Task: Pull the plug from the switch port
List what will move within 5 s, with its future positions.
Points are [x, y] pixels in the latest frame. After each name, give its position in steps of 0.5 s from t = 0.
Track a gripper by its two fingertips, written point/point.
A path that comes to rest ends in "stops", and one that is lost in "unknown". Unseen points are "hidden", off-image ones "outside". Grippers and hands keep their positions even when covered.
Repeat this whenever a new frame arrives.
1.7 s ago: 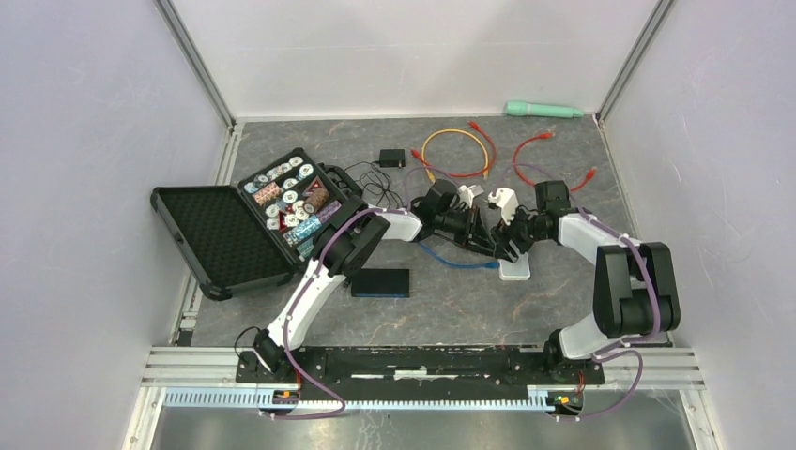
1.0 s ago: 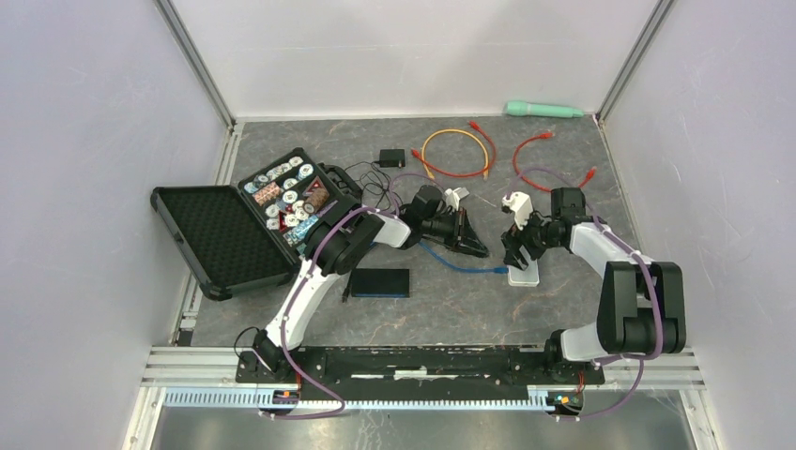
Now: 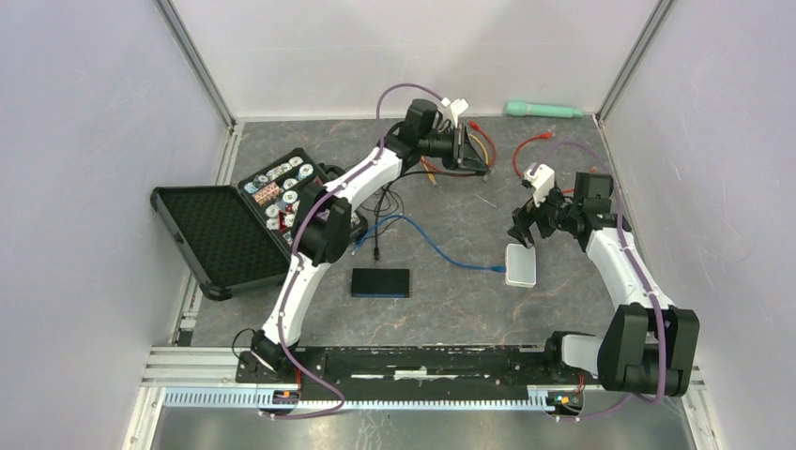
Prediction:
black ethernet cable: [409, 184] [417, 173] [424, 162] [426, 162] [428, 162] [427, 162] [430, 161] [477, 157] [532, 147] [542, 150] [541, 150]
robot's left gripper: [487, 170]/[487, 170] [495, 133]/[496, 133] [491, 113]/[491, 113] [487, 106]/[487, 105] [488, 108]/[487, 106] [487, 109]/[487, 108] [485, 109]/[485, 108] [463, 104]/[462, 86] [456, 115]/[458, 96] [447, 136]/[453, 118] [442, 150]/[451, 132]
robot's right gripper: [509, 231]/[530, 208] [509, 230]/[533, 208] [465, 212]/[483, 185] [437, 217]/[453, 192] [424, 230]/[439, 206] [422, 221]/[432, 206] [424, 216]/[426, 214] [459, 210]/[459, 210] [515, 196]/[515, 196] [526, 192]/[527, 192] [525, 189]/[535, 187]

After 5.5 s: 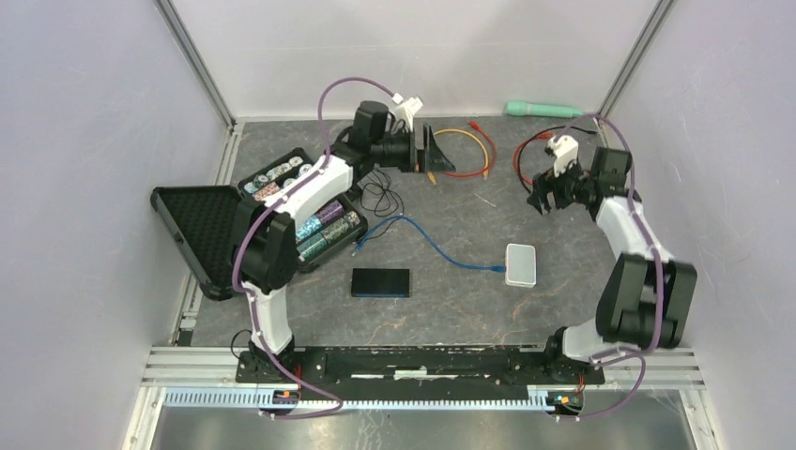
blue ethernet cable: [428, 242] [428, 242] [428, 242] [428, 242] [430, 249] [431, 255] [430, 258] stops
robot's left gripper: [436, 170]/[454, 169] [474, 244]/[489, 253] [483, 259]/[498, 264] [494, 263]/[507, 267] [503, 274]/[515, 276] [506, 275]/[517, 272] [504, 275]/[512, 272] stops
robot's right gripper: [528, 199]/[551, 184] [530, 270]/[546, 246] [531, 304]/[542, 280] [530, 292]/[540, 274] [530, 286]/[539, 271] stops

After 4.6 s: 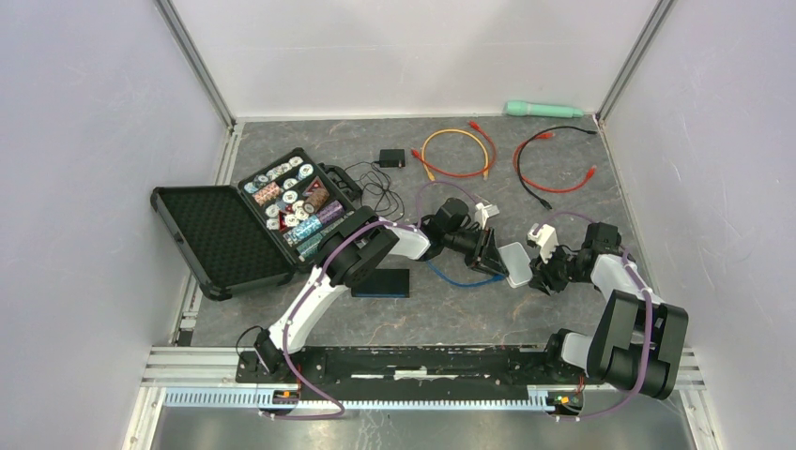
white network switch: [516, 265] [515, 265] [515, 265] [514, 265] [511, 259] [512, 255] [514, 249] [513, 246] stops
robot's left gripper: [504, 276]/[508, 275] [504, 276]/[507, 276] [503, 277]/[505, 277] [502, 276]/[503, 276] [501, 271]/[502, 270] [502, 269]/[504, 268] [506, 264]/[507, 263] [505, 261]/[506, 260] [503, 255]/[503, 254] stops
robot's right gripper: [528, 282]/[535, 272] [528, 282]/[534, 271] [528, 281]/[534, 271] [524, 288]/[535, 269] [516, 281]/[532, 258] [510, 276]/[528, 256] [512, 266]/[531, 251] [512, 263]/[531, 247] [509, 256]/[530, 245] stops

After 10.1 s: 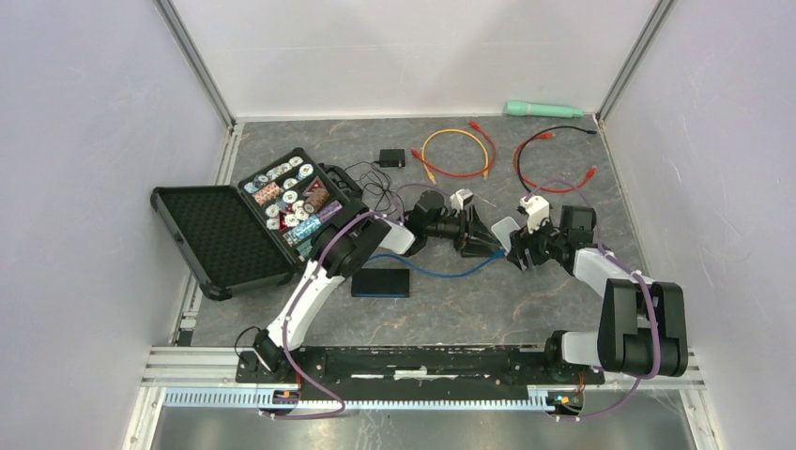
white network switch: [511, 237] [510, 240] [508, 240] [507, 239] [508, 239] [511, 240] [512, 239] [511, 239] [510, 241] [525, 230] [528, 231]
robot's right gripper: [508, 256]/[527, 242] [506, 256]/[524, 243] [505, 255]/[524, 242] [505, 254]/[523, 241] [506, 253]/[524, 241] [510, 255]/[531, 244] [509, 253]/[531, 243] [509, 251]/[531, 242] [508, 253]/[531, 245] [522, 238]/[546, 232] [523, 246]/[547, 238]

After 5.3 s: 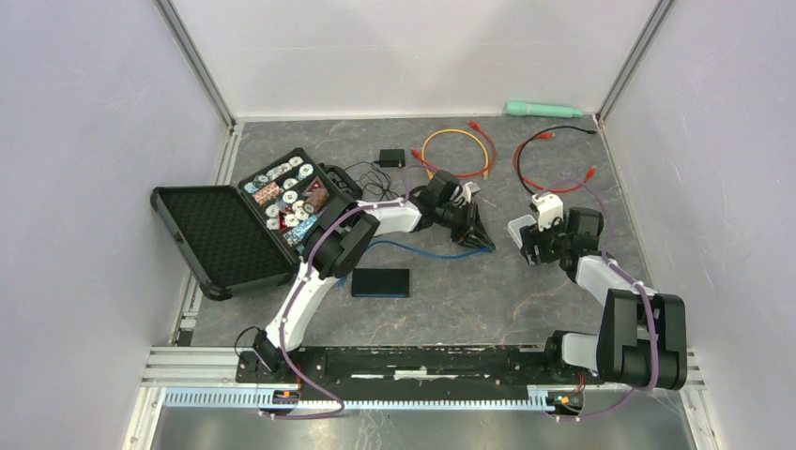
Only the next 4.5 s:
white network switch: [527, 236] [495, 260] [457, 276] [437, 277] stops
blue ethernet cable: [409, 251] [397, 223] [394, 218] [392, 216] [399, 214] [412, 221] [420, 225] [420, 226] [432, 223] [490, 210]
robot's left gripper: [492, 250]/[493, 249] [482, 201]/[483, 200] [474, 191]/[474, 191] [468, 189]/[469, 189] [482, 188]/[482, 188] [506, 219]/[508, 217] [495, 218]/[508, 206] [472, 174]/[483, 162] [440, 144]/[448, 131] [428, 156]/[441, 149]
robot's right gripper: [522, 249]/[545, 239] [506, 274]/[515, 251] [472, 287]/[469, 263] [451, 289]/[448, 265] [458, 280]/[458, 245] [462, 262]/[467, 230] [465, 257]/[471, 228] [463, 256]/[471, 229] [473, 227]/[474, 224] [523, 222]/[523, 222]

